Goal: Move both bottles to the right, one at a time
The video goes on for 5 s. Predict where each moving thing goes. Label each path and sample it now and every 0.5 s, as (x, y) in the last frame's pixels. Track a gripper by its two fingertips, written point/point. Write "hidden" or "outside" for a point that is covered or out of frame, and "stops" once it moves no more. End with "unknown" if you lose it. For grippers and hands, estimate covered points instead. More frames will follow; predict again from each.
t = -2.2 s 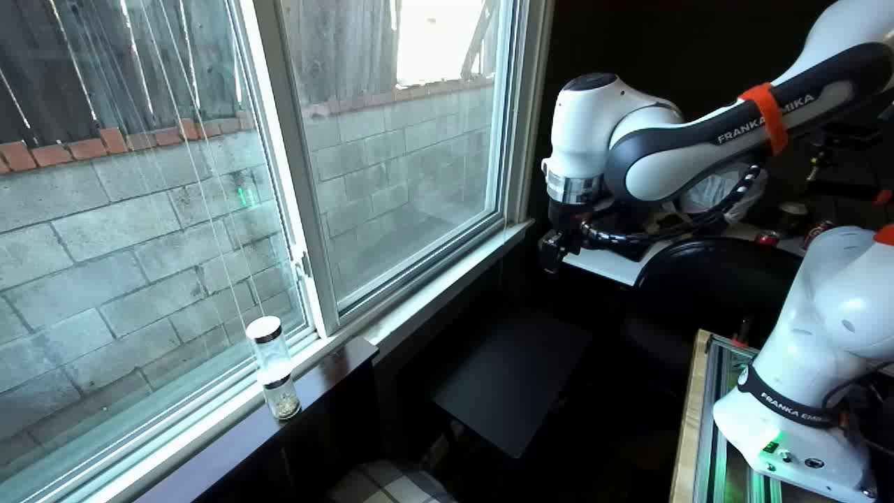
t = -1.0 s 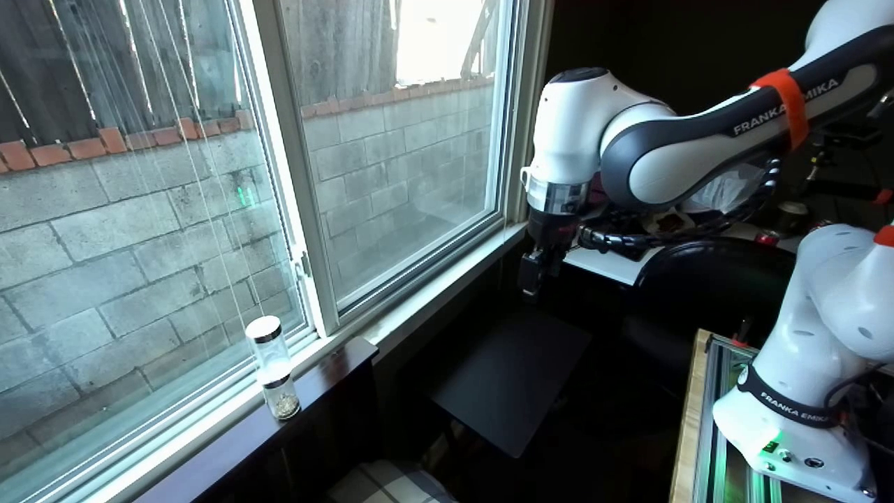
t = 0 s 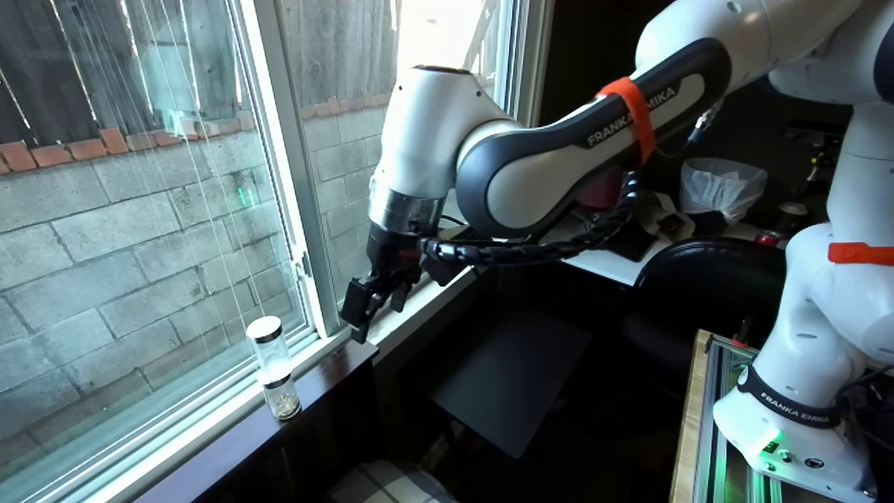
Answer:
empty glass bottle with silver lid: (270, 344) (270, 344) (270, 344) (270, 344) (270, 343) (277, 338) (316, 318) (354, 297) (388, 282) (415, 274) (441, 266)
gripper: (395, 309)/(360, 338) (331, 317)/(291, 351) (300, 314)/(255, 350) (289, 317)/(240, 352) (289, 320)/(250, 346) (286, 326)/(259, 345) (312, 301)/(285, 320) (361, 271)/(339, 288) (406, 261)/(388, 274) (457, 251)/(445, 262) (457, 251)/(444, 261)

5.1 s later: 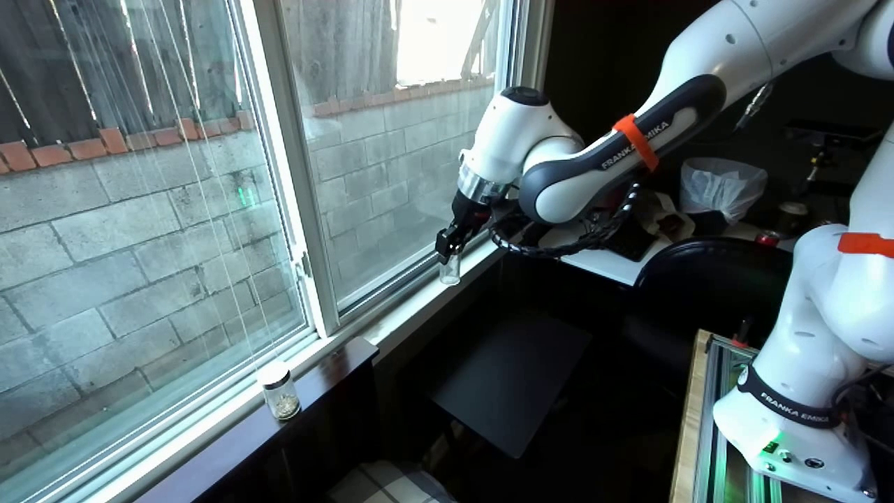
empty glass bottle with silver lid: (448, 264) (440, 267) (431, 269) (431, 271) (431, 274) (432, 275) (432, 275) (432, 275) (432, 275) hidden hidden
gripper: (455, 252)/(442, 261) (442, 256)/(430, 265) (435, 258)/(423, 266) (436, 264)/(425, 272) (438, 265)/(423, 275) (454, 262)/(431, 279) (474, 251)/(451, 271) (466, 253)/(450, 275) (431, 274)/(429, 302) (366, 318)/(371, 355) (354, 324)/(358, 361)

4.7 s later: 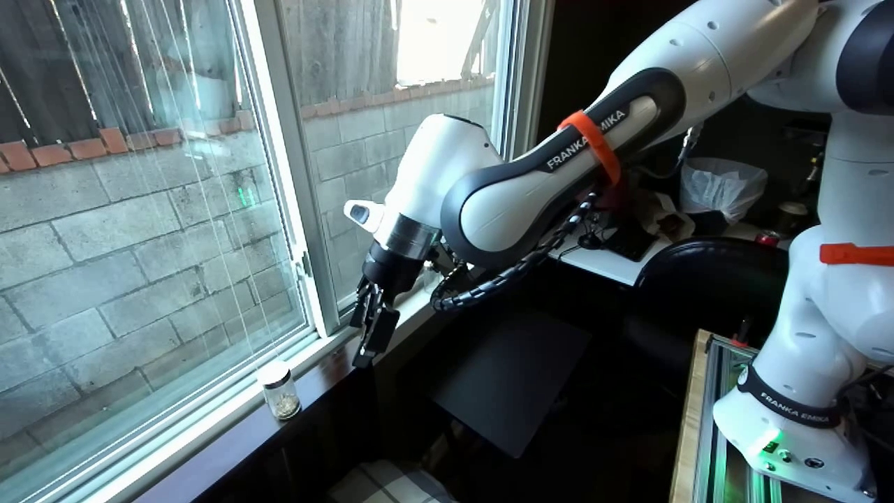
glass bottle with spices and silver lid: (279, 391) (279, 391) (279, 391) (279, 391) (279, 391) (279, 391) (279, 391) (287, 371) (335, 309) (394, 282) (438, 261)
gripper: (354, 327)/(359, 364) (350, 326)/(355, 363) (332, 339)/(338, 378) (305, 347)/(309, 387) (284, 360)/(283, 397) (274, 366)/(271, 400) (273, 370)/(270, 398) (277, 353)/(272, 374) (329, 290)/(322, 308) (390, 260)/(383, 273) (464, 228)/(457, 239)

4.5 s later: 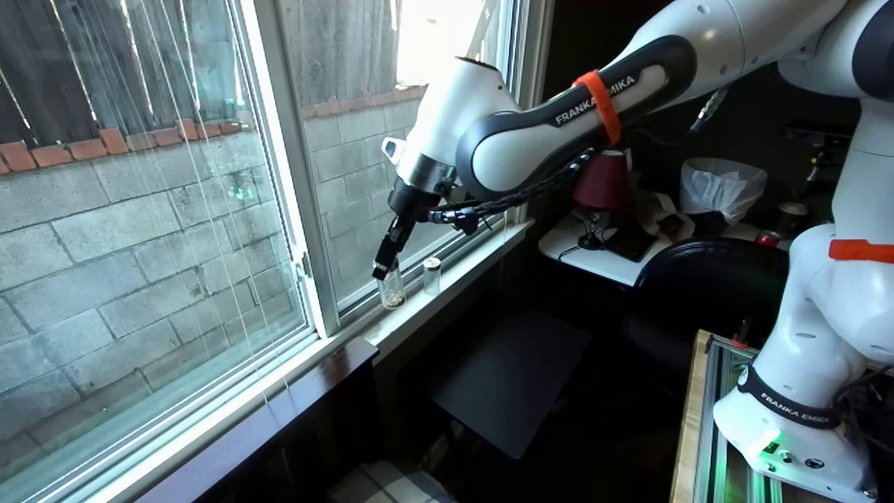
glass bottle with spices and silver lid: (391, 284) (435, 263) (478, 242) (494, 234) (490, 234) (485, 237) (474, 249) (461, 252) stops
gripper: (386, 263)/(379, 276) (459, 229)/(452, 240) (496, 217)/(489, 228) (495, 218)/(488, 228) (494, 219)/(487, 228) (486, 226)/(477, 233) (476, 238)/(466, 245) (462, 238)/(452, 245) (460, 242)/(450, 248) (465, 231)/(449, 242) (507, 208)/(491, 226)

